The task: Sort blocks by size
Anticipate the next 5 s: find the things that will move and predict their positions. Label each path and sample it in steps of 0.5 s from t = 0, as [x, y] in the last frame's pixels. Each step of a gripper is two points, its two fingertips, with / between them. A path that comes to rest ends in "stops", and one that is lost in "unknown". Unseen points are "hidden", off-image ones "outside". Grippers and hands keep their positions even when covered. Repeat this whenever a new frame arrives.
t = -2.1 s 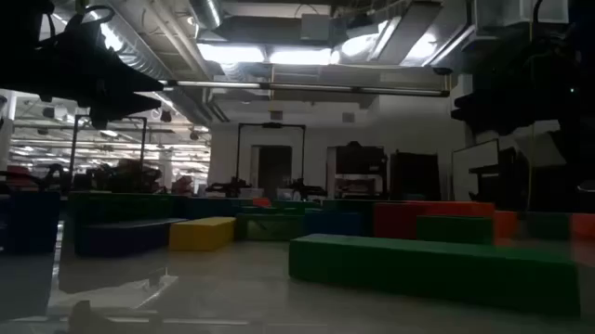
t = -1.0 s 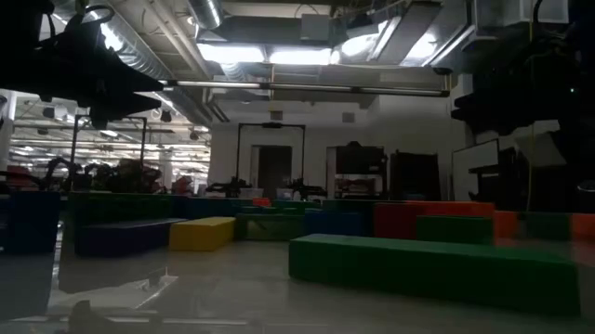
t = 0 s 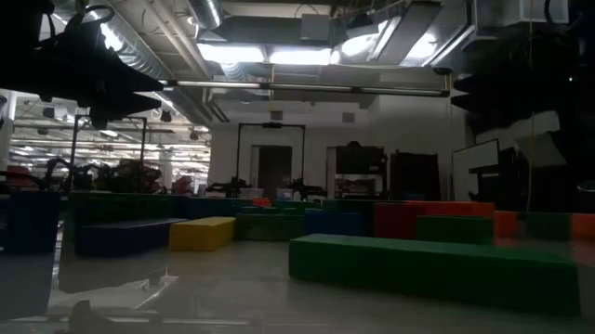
robot's left gripper: [161, 104]/[162, 90] [161, 103]/[162, 90] [161, 103]/[162, 90] [161, 103]/[162, 90] [161, 103]/[162, 90] [161, 103]/[162, 90] [161, 103]/[162, 90] [161, 103]/[162, 89] [163, 87]/[161, 69] [163, 85]/[159, 65] [163, 61]/[155, 40]
robot's right gripper: [452, 82]/[449, 97] [425, 113]/[425, 124] [405, 162]/[405, 166] [410, 191]/[410, 191] [412, 202]/[412, 201] [409, 180]/[408, 182] [434, 56]/[426, 83] outside outside outside outside

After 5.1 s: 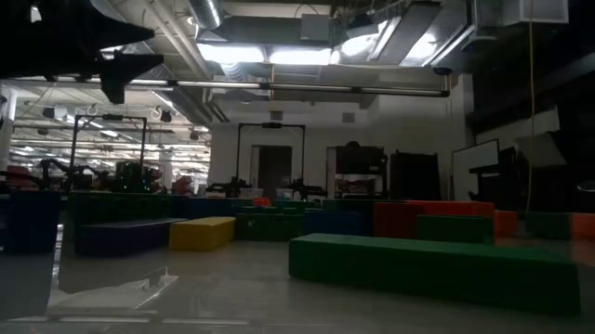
small blue block: [177, 207] [177, 207] [177, 207] [177, 207] [177, 207] [177, 207] [177, 207] [185, 190] [199, 162] [225, 122] [258, 76]
robot's left gripper: [163, 57]/[155, 35] [192, 60]/[184, 42] [191, 111]/[183, 94] [164, 178]/[164, 166] [162, 201]/[164, 191] [171, 199]/[174, 188] [171, 215]/[174, 209] [169, 216]/[171, 213] [186, 185]/[187, 180] [270, 62]/[269, 49] [330, 3]/outside
robot's right gripper: outside outside outside outside outside/[497, 25] [507, 1]/[483, 34] [508, 0]/[482, 33] outside/[482, 33] [508, 0]/[482, 33] [509, 2]/[482, 33] outside

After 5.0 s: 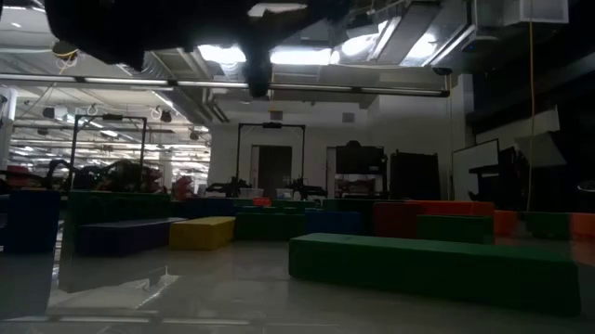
small blue block: [258, 76] [276, 51] [293, 27] [304, 12] [303, 14] [303, 18] hidden hidden hidden hidden hidden
robot's left gripper: [330, 3]/outside outside outside outside outside outside [331, 10]/outside [280, 66]/[277, 41] [248, 117]/[250, 102] [160, 161]/[173, 160] [111, 188]/[130, 191]

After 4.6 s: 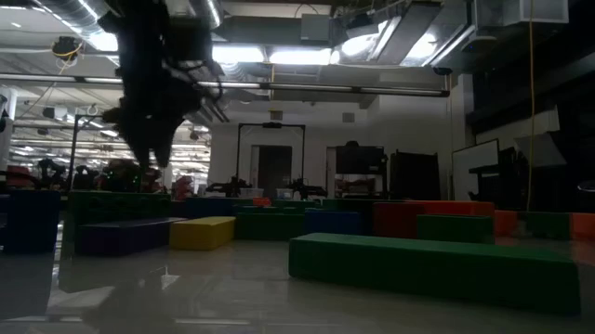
dark hollow block: hidden hidden hidden hidden hidden [223, 112] [233, 86] [239, 66] stops
robot's left gripper: [145, 168]/[161, 168] [110, 193]/[129, 196] [121, 202]/[141, 204] [128, 212]/[148, 214] [150, 207]/[162, 206] [256, 125]/[260, 105] [271, 38]/[261, 5] [274, 14]/outside [271, 5]/outside [271, 12]/outside [274, 24]/outside

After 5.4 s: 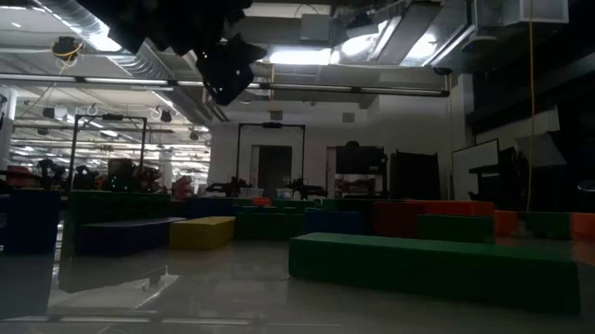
blue block: [209, 209] [209, 209] [209, 209] [209, 209] [209, 209] [209, 209] [207, 209] [201, 210] [203, 208] [273, 115] [284, 37]
large green studded block: [121, 217] [121, 217] [121, 217] [121, 217] [121, 217] [121, 217] [116, 217] [105, 216] stops
robot's left gripper: [262, 56]/[238, 3] [277, 65]/[256, 26] [279, 73]/[264, 36] [218, 149]/[200, 125] [234, 166]/[205, 163] [235, 202]/[210, 206] [207, 218]/[175, 224] [209, 218]/[187, 222] [211, 216]/[198, 217] [275, 125]/[264, 112] outside

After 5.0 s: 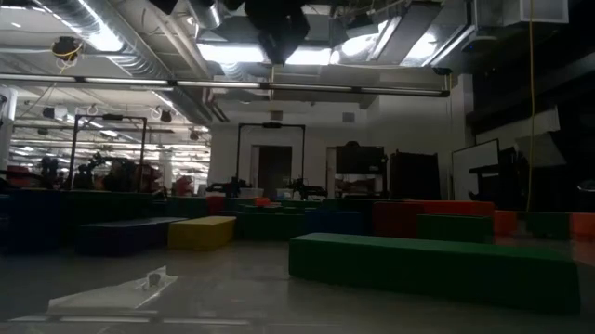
blue block: [284, 37] [291, 23] [294, 16] [296, 11] hidden hidden hidden hidden hidden hidden hidden
robot's left gripper: outside outside outside outside [302, 52]/[271, 2] [275, 119]/[256, 93] [250, 164]/[238, 153] [276, 182]/[263, 180] [291, 185]/[278, 187] [280, 231]/[264, 243] [280, 215]/[271, 220]

